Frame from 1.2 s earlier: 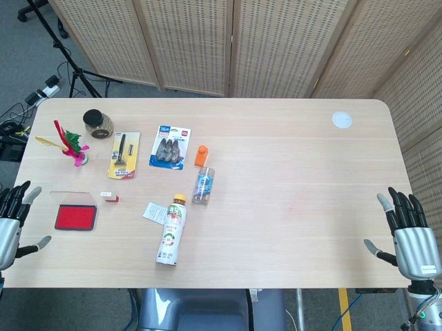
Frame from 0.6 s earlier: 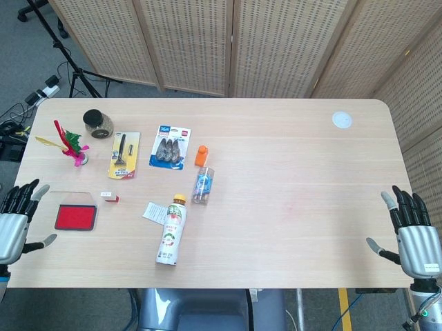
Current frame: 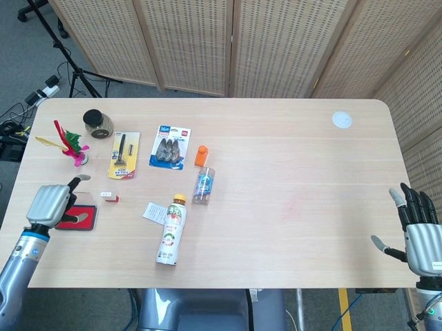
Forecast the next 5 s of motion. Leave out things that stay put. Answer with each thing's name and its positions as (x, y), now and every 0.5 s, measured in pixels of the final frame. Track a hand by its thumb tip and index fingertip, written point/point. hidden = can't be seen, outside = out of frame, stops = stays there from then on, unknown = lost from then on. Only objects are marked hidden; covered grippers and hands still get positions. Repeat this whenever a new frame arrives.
small white stamp with red base: (110, 197) (110, 197) (110, 197) (110, 197) (110, 197) (110, 197) (114, 193) (89, 206) (67, 215) stops
left robot hand: (87, 214)/(90, 177) (95, 207)/(97, 185) (102, 199)/(103, 187) (106, 198)/(106, 188) (107, 197)/(108, 189) (108, 197)/(108, 191) (110, 195)/(110, 189) (86, 209)/(87, 202) (64, 218)/(64, 211) stops

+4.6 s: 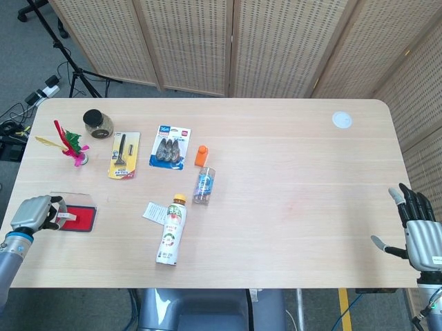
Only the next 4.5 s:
small white stamp with red base: (67, 217) (68, 218) (68, 218) (70, 214) (81, 210) (110, 210) (113, 212) stops
left robot hand: (65, 219)/(66, 212) (66, 219)/(66, 213) (66, 219)/(67, 213) (69, 216)/(69, 209) (79, 213)/(79, 206) (106, 212)/(107, 205) (110, 214)/(110, 208) stops

